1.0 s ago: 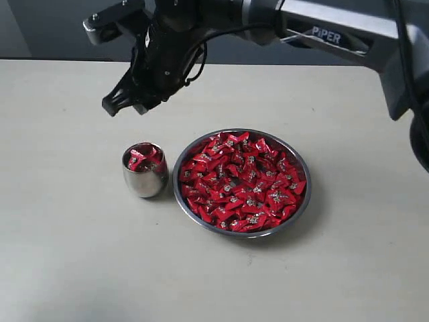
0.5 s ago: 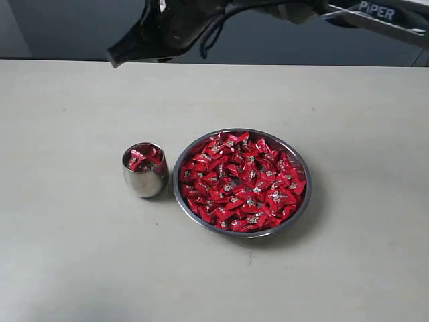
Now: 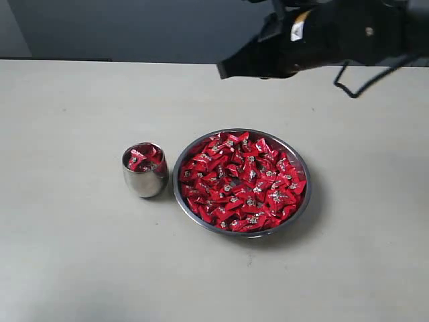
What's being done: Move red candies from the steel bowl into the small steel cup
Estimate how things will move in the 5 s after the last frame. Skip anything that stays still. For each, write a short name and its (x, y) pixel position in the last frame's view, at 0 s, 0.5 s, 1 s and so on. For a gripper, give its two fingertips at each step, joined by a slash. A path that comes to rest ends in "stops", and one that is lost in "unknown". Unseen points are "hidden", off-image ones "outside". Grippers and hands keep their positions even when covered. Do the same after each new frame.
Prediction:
robot's right gripper: (250, 63)/(250, 63) (326, 76)/(326, 76) (345, 62)/(345, 62) (358, 66)/(359, 66) outside outside outside outside outside stops

